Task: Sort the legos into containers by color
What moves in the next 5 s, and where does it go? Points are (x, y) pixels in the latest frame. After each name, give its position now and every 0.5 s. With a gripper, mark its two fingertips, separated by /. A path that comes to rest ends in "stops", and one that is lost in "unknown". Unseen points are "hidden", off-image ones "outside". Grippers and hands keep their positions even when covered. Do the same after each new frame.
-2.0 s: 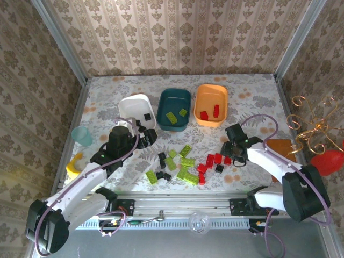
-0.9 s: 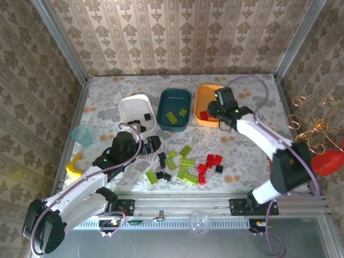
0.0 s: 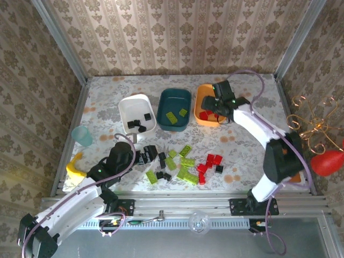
small black lego brick: (219, 169) (219, 169) hidden hidden hidden hidden hidden (147, 122) stops
robot's left gripper: (139, 151)/(155, 148) (140, 152)/(155, 150) (140, 153)/(155, 150) (141, 154)/(155, 151) (138, 153)/(153, 150) (130, 148)/(145, 144) (128, 154)/(143, 150) (135, 157)/(148, 154) (151, 165)/(163, 168) (151, 172)/(162, 177) (158, 169)/(166, 174)
robot's right gripper: (206, 104)/(219, 108) (212, 158)/(224, 161) (215, 170)/(227, 172) (215, 170)/(225, 171) (217, 165)/(223, 166) (173, 128)/(178, 128) (137, 116)/(143, 115) (142, 119)/(153, 118) (173, 128)/(184, 128) (179, 132)/(189, 132) (182, 131)/(192, 132)

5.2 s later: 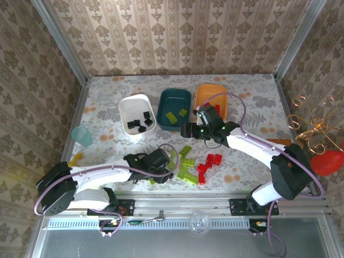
robot's left gripper: (157, 169)/(166, 175) (156, 167)/(165, 174) (157, 172)/(165, 178) (160, 172)/(164, 176) (148, 135)/(153, 135) (136, 119)/(144, 117) (134, 123)/(148, 121) (124, 147)/(140, 144) (123, 154)/(140, 149) (122, 154)/(139, 149) (120, 154)/(137, 149)
robot's right gripper: (182, 131)/(193, 132) (183, 131)/(194, 132) (183, 131)/(194, 132) (184, 130)/(195, 131) (185, 131)/(196, 132) (188, 133)/(199, 134) (173, 148)/(184, 145) (165, 175)/(174, 168) (170, 177)/(175, 171) (169, 171)/(171, 168) (141, 124)/(144, 123)

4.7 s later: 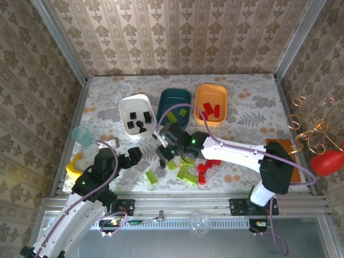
lime green lego brick: (152, 176) (152, 176) (152, 176) hidden (153, 177) (159, 180) (161, 182) hidden hidden hidden (171, 109)
robot's left gripper: (121, 154)/(138, 149) (121, 154)/(137, 149) (127, 157)/(143, 153) (141, 175)/(157, 175) (145, 175)/(158, 176) (158, 172)/(171, 175) (161, 177)/(169, 180) (165, 167)/(171, 169) (165, 115)/(172, 115) (172, 106)/(182, 106) (161, 113)/(178, 113)
robot's right gripper: (160, 152)/(163, 150) (137, 120)/(141, 119) (140, 121)/(151, 117) (164, 137)/(175, 133) (173, 133)/(184, 130) (176, 135)/(188, 132) (180, 132)/(192, 130) (183, 131)/(194, 129) (188, 132)/(200, 131) (192, 139)/(204, 138) (198, 145)/(210, 145)

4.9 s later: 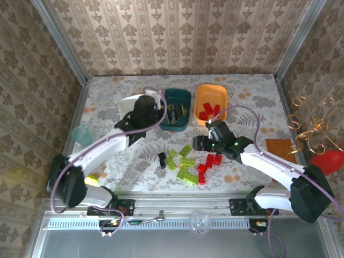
red lego brick: (217, 160) (217, 160) (219, 160) (221, 160) hidden (211, 108) hidden (210, 108) stops
small black lego brick: (162, 164) (162, 164) (162, 164) (162, 164) (162, 164) (162, 164) hidden hidden hidden hidden (139, 117)
robot's left gripper: (164, 107)/(181, 107) (154, 137)/(169, 138) (152, 138)/(167, 139) (151, 139)/(166, 140) (149, 144)/(164, 144) (146, 147)/(161, 146) (153, 155)/(165, 155) (156, 162)/(167, 164) (160, 163)/(164, 163) (143, 134)/(147, 133) (134, 116)/(138, 115)
robot's right gripper: (195, 142)/(208, 143) (211, 154)/(222, 156) (215, 155)/(224, 157) (218, 156)/(224, 157) (208, 112)/(213, 113) (204, 99)/(215, 103) (195, 116)/(208, 118) (200, 124)/(212, 126) (200, 127)/(213, 128) (201, 127)/(213, 129) (202, 130)/(214, 131)

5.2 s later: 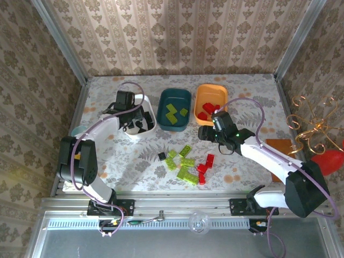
lime green lego brick: (185, 150) (185, 150) (185, 150) (181, 141) (177, 131) (174, 123) (176, 121) (178, 119) stops
red lego brick: (210, 161) (210, 161) (210, 161) (210, 161) (210, 161) (210, 161) (210, 161) (210, 161) (210, 157) (210, 147) (210, 136)
robot's left gripper: (133, 113)/(140, 111) (133, 116)/(148, 113) (135, 136)/(153, 135) (135, 141)/(152, 140) (134, 141)/(151, 139) (135, 145)/(151, 143) (138, 148)/(154, 146) (141, 149)/(157, 148) stops
robot's right gripper: (201, 132)/(214, 133) (185, 143)/(197, 141) (181, 147)/(194, 148) (180, 148)/(191, 150) (178, 144)/(184, 144) (171, 110)/(176, 110) (169, 104)/(181, 104) (191, 125)/(204, 126) (208, 154)/(221, 156) (208, 158)/(218, 159) (208, 143)/(213, 143)

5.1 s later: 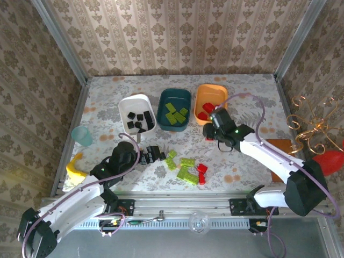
red lego brick: (210, 134) (205, 109) (200, 108) hidden (202, 107) stops
small black lego brick: (162, 156) (162, 156) (162, 156) hidden hidden hidden hidden hidden hidden hidden (133, 131)
robot's left gripper: (142, 149)/(158, 148) (141, 150)/(157, 149) (142, 153)/(157, 152) (153, 155)/(166, 157) (155, 154)/(165, 155) (155, 153)/(163, 154) (156, 151)/(162, 152) (135, 124)/(141, 122) (131, 119)/(143, 115) (137, 133)/(154, 132) (131, 143)/(148, 140)
robot's right gripper: (207, 130)/(212, 131) (203, 102)/(209, 104) (199, 102)/(211, 104) (199, 116)/(212, 117) (201, 117)/(214, 119) (201, 118)/(214, 119) (202, 117)/(215, 119) (203, 121)/(216, 123) (191, 133)/(203, 132) (169, 157)/(180, 151) (171, 156)/(179, 151)

